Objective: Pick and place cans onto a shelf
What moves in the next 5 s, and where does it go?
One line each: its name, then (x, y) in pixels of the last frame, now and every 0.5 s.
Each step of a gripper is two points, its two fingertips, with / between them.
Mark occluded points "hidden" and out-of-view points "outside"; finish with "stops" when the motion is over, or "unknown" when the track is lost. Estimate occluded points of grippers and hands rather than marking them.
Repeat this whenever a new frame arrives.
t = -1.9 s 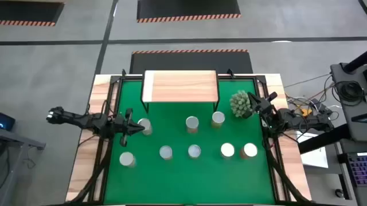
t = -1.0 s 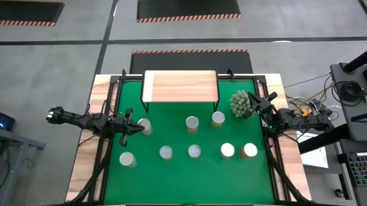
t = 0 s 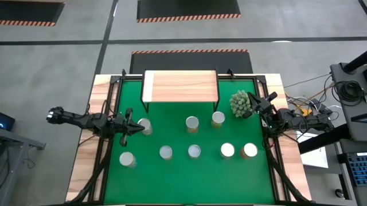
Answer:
robot's left gripper: (145, 128)/(145, 128) (145, 128)/(145, 128) (145, 128)/(145, 128) (145, 128)/(145, 128) (145, 128)/(145, 128) (145, 128)/(145, 128) (139, 120)/(139, 120) (132, 111)/(132, 111) (135, 108)/(135, 108) (143, 117)/(143, 117) (144, 127)/(145, 127)

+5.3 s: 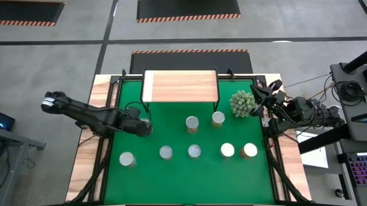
can with green label: (145, 126) (145, 126) (145, 126) (158, 120) (162, 104) (156, 88) (158, 88) (160, 91) (160, 92) (160, 91) hidden
robot's left gripper: (140, 125)/(146, 126) (136, 123)/(148, 127) (138, 123)/(149, 126) (147, 123)/(157, 128) (157, 96)/(168, 103) (150, 82)/(161, 87) (153, 86)/(164, 92) (155, 84)/(166, 90) (156, 83)/(164, 91) (159, 85)/(159, 85) (160, 87)/(160, 87)

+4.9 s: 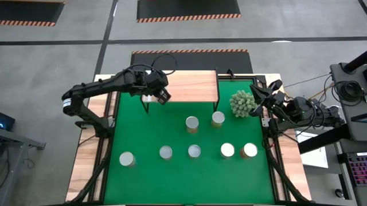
robot's left gripper: (160, 87)/(160, 87) (158, 87)/(158, 87) (158, 84)/(158, 84) (168, 122)/(168, 122) (168, 142)/(168, 142) (153, 116)/(153, 116) stops
robot's right gripper: (241, 88)/(241, 88) (241, 88)/(241, 88) (241, 88)/(241, 88) (241, 88)/(241, 88) (228, 105)/(228, 105) (205, 110)/(205, 110) (193, 118)/(193, 118) (199, 124)/(199, 124) (195, 130)/(197, 122) (195, 131)/(199, 120) (189, 129)/(194, 119)

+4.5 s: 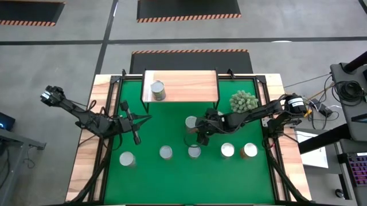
can with orange label: (192, 124) (191, 124) (191, 125) (190, 125) (188, 119) (185, 92) (178, 80) (175, 79) (175, 79) (175, 79) (167, 80)
robot's right gripper: (195, 131)/(199, 120) (189, 129)/(194, 119) (189, 129)/(193, 120) (189, 129)/(193, 120) (188, 124)/(191, 113) (186, 94)/(189, 83) (178, 81)/(180, 71) (175, 83)/(178, 72) (182, 79)/(185, 68) (186, 78)/(186, 77) (176, 78)/(176, 77)

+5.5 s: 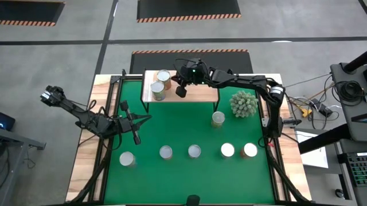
robot's right gripper: (172, 78)/(172, 78) (170, 77)/(170, 77) (168, 76)/(168, 76) (167, 75)/(167, 75) (166, 75)/(166, 75) (171, 79)/(171, 79) (170, 87)/(170, 87) (166, 87)/(166, 87) (164, 88)/(164, 88) (167, 89)/(167, 89) (182, 117)/(182, 116)

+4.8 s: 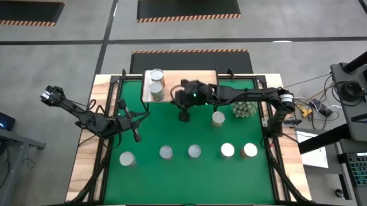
can with yellow label: (218, 120) hidden hidden hidden hidden (213, 118) (213, 118) (212, 118) (210, 119) (207, 122) (198, 119)
robot's right gripper: (171, 103)/(171, 103) (204, 124)/(204, 124) (216, 122)/(218, 120) (218, 126)/(223, 115) (216, 123)/(220, 114) (215, 123)/(219, 115) (216, 122)/(221, 112) (211, 125)/(216, 113) (206, 123)/(212, 112) (206, 124)/(210, 114) (198, 124)/(199, 113)

